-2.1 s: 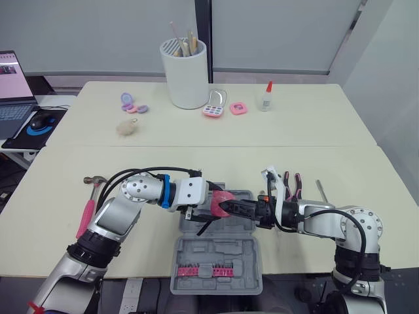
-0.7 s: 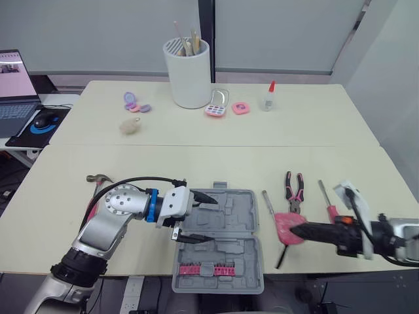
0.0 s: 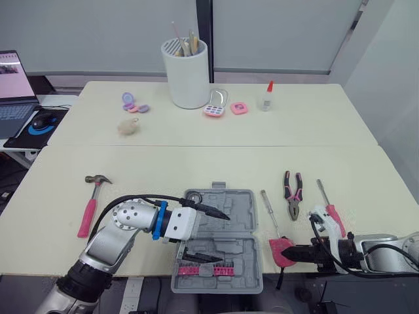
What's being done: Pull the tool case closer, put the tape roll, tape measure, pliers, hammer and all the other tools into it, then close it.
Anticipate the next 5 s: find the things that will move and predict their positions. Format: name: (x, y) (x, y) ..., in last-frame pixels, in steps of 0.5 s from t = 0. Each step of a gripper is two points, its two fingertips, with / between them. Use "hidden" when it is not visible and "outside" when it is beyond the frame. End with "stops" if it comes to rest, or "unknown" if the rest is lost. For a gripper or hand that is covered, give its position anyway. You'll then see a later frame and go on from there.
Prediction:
pink tape measure: (283, 252) (274, 253) (280, 253) (280, 253) (280, 253) (279, 249) (277, 227) (271, 209) (252, 203) (242, 201) (239, 199)
left gripper: (230, 219)/(223, 260) (232, 222)/(225, 263) (233, 224)/(225, 265) (234, 222)/(227, 263) (234, 223)/(227, 264) (229, 221)/(223, 261) (213, 203)/(212, 239) (200, 189)/(203, 222) (199, 190)/(204, 222) (202, 192)/(206, 224) (204, 192)/(208, 224)
right gripper: (281, 253)/(285, 256) (272, 254)/(276, 256) (285, 253)/(289, 256) (288, 231)/(290, 267) (276, 235)/(283, 269) (276, 234)/(283, 267) (274, 213)/(279, 243) (268, 196)/(273, 222) (250, 194)/(255, 212) (240, 193)/(246, 209) (237, 191)/(244, 208)

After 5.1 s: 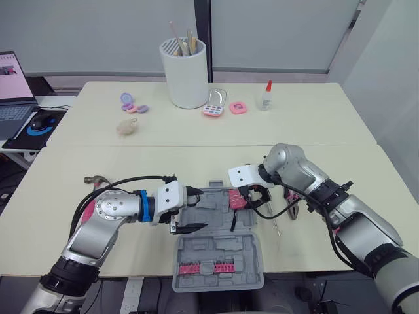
left gripper: (204, 192)/(208, 224) (204, 191)/(209, 222) (204, 189)/(209, 220) (204, 187)/(209, 218) (149, 203)/(163, 226) (95, 218)/(116, 234) (40, 234)/(69, 242) (35, 240)/(64, 247) (49, 232)/(74, 245) (69, 222)/(90, 243) (164, 198)/(169, 233)
right gripper: (237, 191)/(244, 207) (238, 191)/(242, 205) (239, 190)/(240, 203) (240, 190)/(239, 201) (278, 194)/(273, 207) (317, 198)/(307, 213) (356, 203)/(341, 219) (364, 213)/(349, 237) (363, 208)/(349, 234) (361, 201)/(348, 228) (313, 201)/(292, 218)

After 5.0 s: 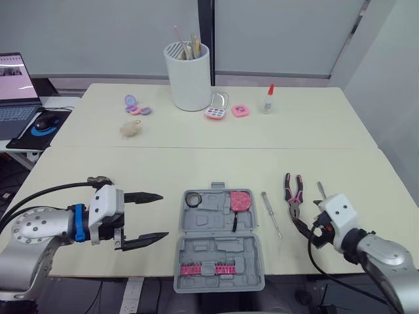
pink and black pliers: (293, 195) (293, 195) (293, 195) (275, 188) (252, 191) (232, 203) (212, 215) (208, 218) stops
left gripper: (164, 198)/(169, 233) (184, 199)/(187, 237) (188, 194)/(192, 234) (169, 198)/(173, 235) (155, 203)/(160, 238) (156, 205)/(160, 240) (156, 207)/(160, 242) (155, 208)/(160, 242) (155, 208)/(160, 242) (155, 208)/(159, 242) (140, 210)/(151, 238)
right gripper: (313, 201)/(292, 218) (299, 207)/(284, 211) (298, 208)/(289, 210) (286, 194)/(282, 201) (267, 191)/(265, 200) (247, 201)/(245, 209) (227, 211)/(226, 219) (221, 213)/(220, 219) (218, 212)/(217, 218) (215, 211)/(215, 217) (209, 188)/(210, 190)

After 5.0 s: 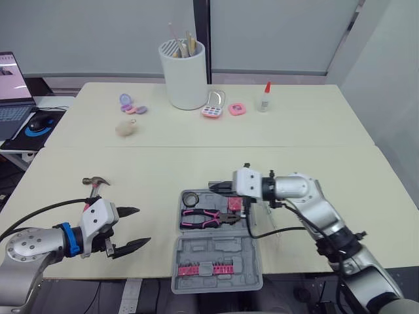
pink tape measure: (240, 200) (240, 200) (240, 200) (240, 199) (239, 199) (236, 192) (234, 184) (234, 182) stops
grey tool case: (218, 239) (218, 239) (218, 239) (219, 238) (218, 238) (215, 229) (212, 218) (212, 215) stops
black tape roll: (192, 199) (192, 199) (192, 199) (192, 199) (192, 198) (191, 192) (189, 183) (190, 180) stops
pink and black pliers: (208, 219) (208, 219) (208, 219) (210, 218) (210, 217) (208, 210) (206, 200) (206, 197) stops
left gripper: (140, 210)/(151, 238) (166, 228)/(165, 230) (176, 230)/(175, 232) (182, 229)/(180, 232) (185, 231)/(182, 233) (184, 222)/(181, 225) (183, 212)/(179, 215) (184, 208)/(180, 210) (184, 205)/(181, 208) (174, 211)/(172, 213) (152, 213)/(155, 220)
right gripper: (209, 188)/(210, 190) (274, 222)/(274, 224) (262, 227)/(262, 229) (252, 228)/(253, 230) (249, 228)/(250, 230) (246, 220)/(247, 222) (242, 211)/(244, 212) (242, 207)/(244, 209) (243, 205)/(244, 207) (250, 203)/(251, 205) (272, 203)/(270, 209)

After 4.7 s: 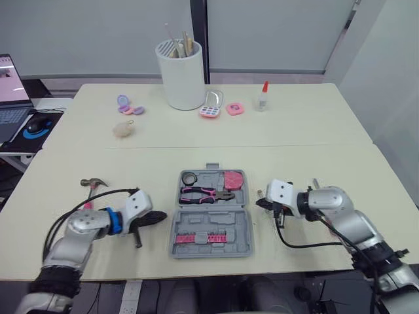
clear tester screwdriver: (270, 212) (270, 212) (270, 212) (270, 212) (270, 212) (270, 212) (273, 209) (255, 205) (229, 210) (209, 217) (206, 216)
left gripper: (167, 214)/(166, 217) (141, 212)/(147, 222) (116, 210)/(127, 227) (90, 208)/(108, 232) (166, 196)/(168, 236) (175, 200)/(174, 242) (174, 198)/(175, 239) (156, 202)/(159, 240) (147, 207)/(150, 244) (150, 209)/(152, 246) (147, 213)/(150, 251)
right gripper: (255, 202)/(256, 203) (283, 203)/(279, 213) (310, 203)/(302, 222) (338, 204)/(325, 231) (290, 199)/(269, 215) (276, 206)/(265, 213) (274, 207)/(268, 210) (258, 202)/(255, 207) (232, 206)/(231, 212) (213, 214)/(212, 219) (212, 212)/(210, 217)

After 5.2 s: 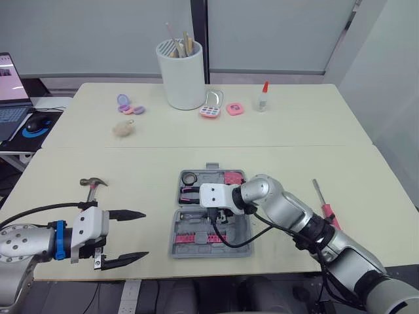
pink-handled hammer: (91, 205) (91, 205) (91, 205) (91, 205) (91, 205) (91, 205) (91, 205) (91, 205) (91, 205) (127, 223) (139, 224)
left gripper: (146, 215)/(149, 253) (148, 215)/(150, 251) (147, 218)/(151, 254) (64, 190)/(92, 204) (10, 242)/(43, 245) (8, 243)/(41, 241) (64, 202)/(67, 203) (85, 198)/(105, 190) (90, 194)/(99, 192) (128, 209)/(136, 207) (141, 209)/(150, 207)
right gripper: (211, 211)/(209, 216) (209, 213)/(209, 216) (209, 213)/(209, 216) (251, 179)/(251, 181) (350, 204)/(343, 219) (343, 177)/(332, 205) (251, 159)/(251, 196) (232, 165)/(232, 203) (238, 171)/(238, 209) (242, 170)/(241, 207) (242, 172)/(242, 209)

